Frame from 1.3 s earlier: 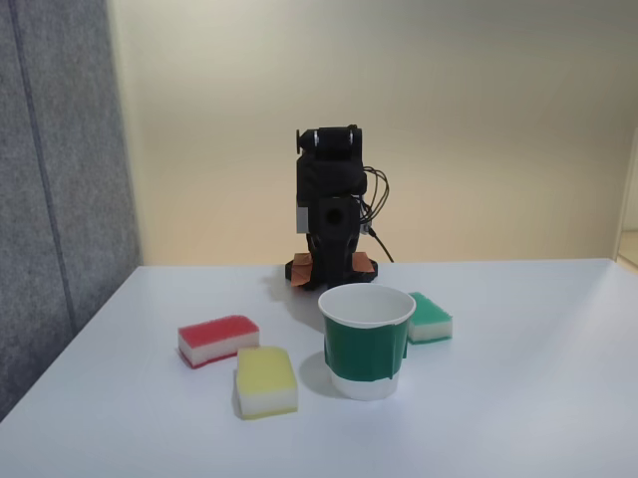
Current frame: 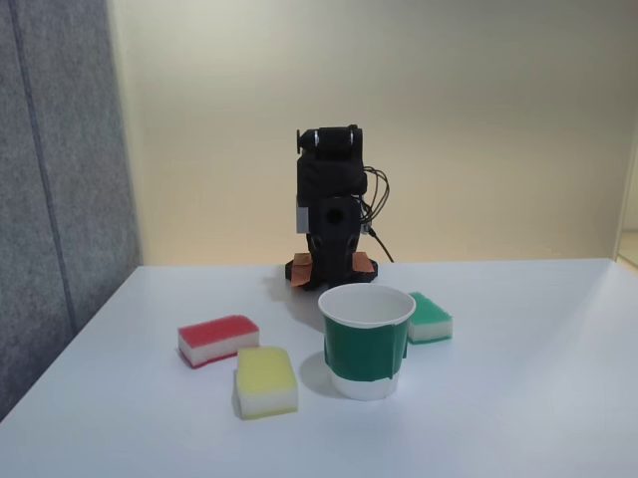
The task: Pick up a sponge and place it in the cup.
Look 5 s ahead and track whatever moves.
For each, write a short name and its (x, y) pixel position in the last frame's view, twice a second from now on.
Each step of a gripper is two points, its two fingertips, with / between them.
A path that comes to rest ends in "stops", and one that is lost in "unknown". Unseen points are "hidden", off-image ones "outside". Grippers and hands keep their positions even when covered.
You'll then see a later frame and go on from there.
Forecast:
red and white sponge: (218, 341) (218, 341) (218, 341) (218, 341) (218, 341) (218, 341) (218, 341) (218, 341) (221, 343) (236, 308) (285, 257)
black robot gripper: (334, 297)/(334, 293) (334, 297)/(334, 293) (325, 289)/(325, 284) (289, 297)/(288, 292) (252, 304)/(251, 301) (227, 312)/(222, 308) (237, 327)/(219, 313) (230, 347)/(208, 323) (218, 355)/(206, 337) (229, 318)/(224, 306) (276, 265)/(274, 255)

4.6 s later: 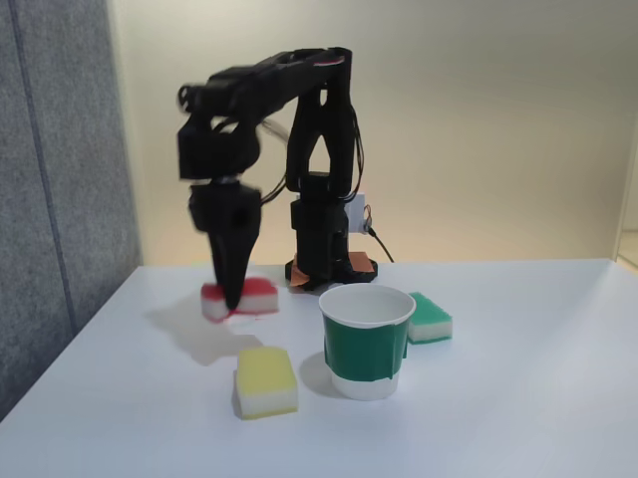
red and white sponge: (239, 299) (297, 246) (357, 222) (391, 242) (398, 275) (376, 316) (361, 336) stops
black robot gripper: (232, 309)/(227, 298) (287, 254)/(286, 245) (347, 229)/(344, 221) (380, 251)/(376, 242) (391, 259)/(379, 264) (378, 262)/(370, 264) (345, 214)/(344, 212) (330, 207)/(330, 204) (330, 248)/(330, 244) (329, 285)/(329, 280) (327, 303)/(327, 298)

